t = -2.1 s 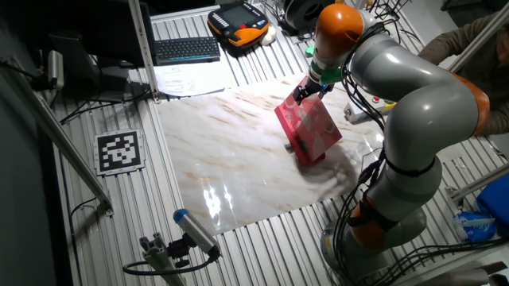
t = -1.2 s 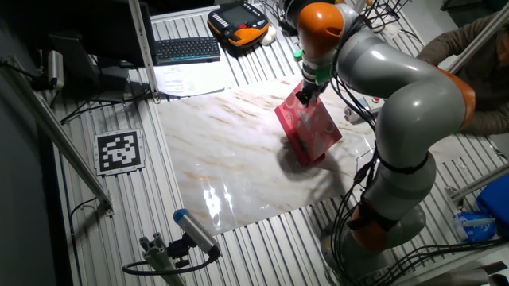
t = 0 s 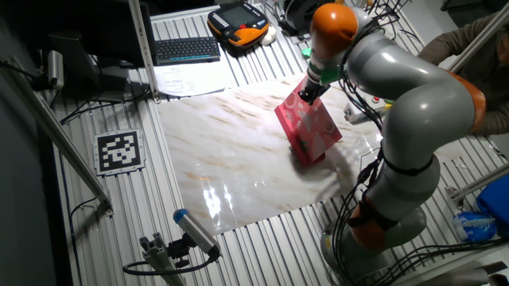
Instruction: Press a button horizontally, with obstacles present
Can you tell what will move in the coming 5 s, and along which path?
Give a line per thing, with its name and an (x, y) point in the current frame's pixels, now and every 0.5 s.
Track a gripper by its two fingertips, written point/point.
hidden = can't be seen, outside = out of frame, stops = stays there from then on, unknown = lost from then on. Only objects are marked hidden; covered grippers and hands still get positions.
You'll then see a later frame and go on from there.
gripper: (309, 103)/(309, 103) (308, 104)/(308, 104) (309, 104)/(309, 104) (314, 95)/(314, 95) (326, 91)/(326, 91) (335, 96)/(335, 96) (341, 94)/(341, 94) (342, 94)/(342, 94) (342, 94)/(342, 94) (341, 102)/(341, 102) (341, 105)/(341, 105)

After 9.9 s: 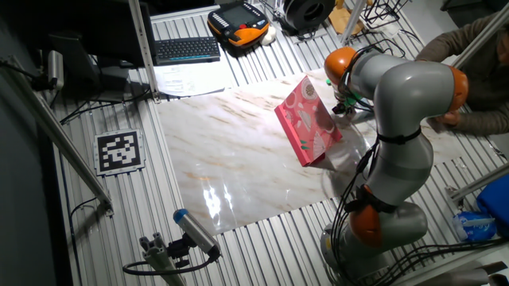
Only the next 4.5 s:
gripper: (346, 112)/(346, 112) (340, 114)/(340, 114) (338, 112)/(338, 112) (339, 106)/(339, 106) (345, 101)/(345, 101) (345, 101)/(345, 101) (345, 101)/(345, 101) (339, 96)/(339, 96) (338, 92)/(338, 92) (339, 92)/(339, 92)

